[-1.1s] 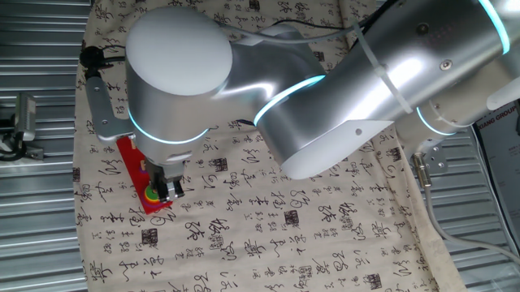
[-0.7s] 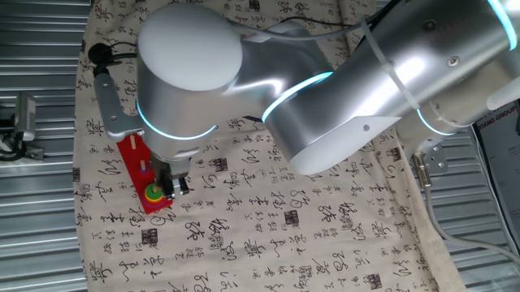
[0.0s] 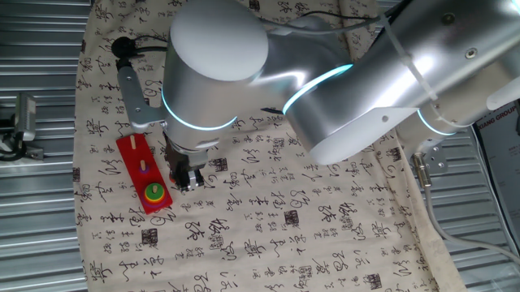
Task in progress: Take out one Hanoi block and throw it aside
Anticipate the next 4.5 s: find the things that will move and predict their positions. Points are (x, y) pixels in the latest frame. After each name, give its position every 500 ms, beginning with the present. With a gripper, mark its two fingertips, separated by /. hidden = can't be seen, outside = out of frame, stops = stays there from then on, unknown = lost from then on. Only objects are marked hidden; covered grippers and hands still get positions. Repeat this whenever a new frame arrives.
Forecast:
small orange Hanoi ring: (176, 177) (181, 173) (184, 172) (184, 172) (183, 173) (181, 168) (177, 161) stops
gripper: (177, 182)/(174, 170) (184, 177)/(180, 166) (185, 177)/(181, 166) (185, 177)/(181, 166) (185, 177)/(181, 165) (186, 180)/(181, 163) (188, 184)/(179, 158) stops

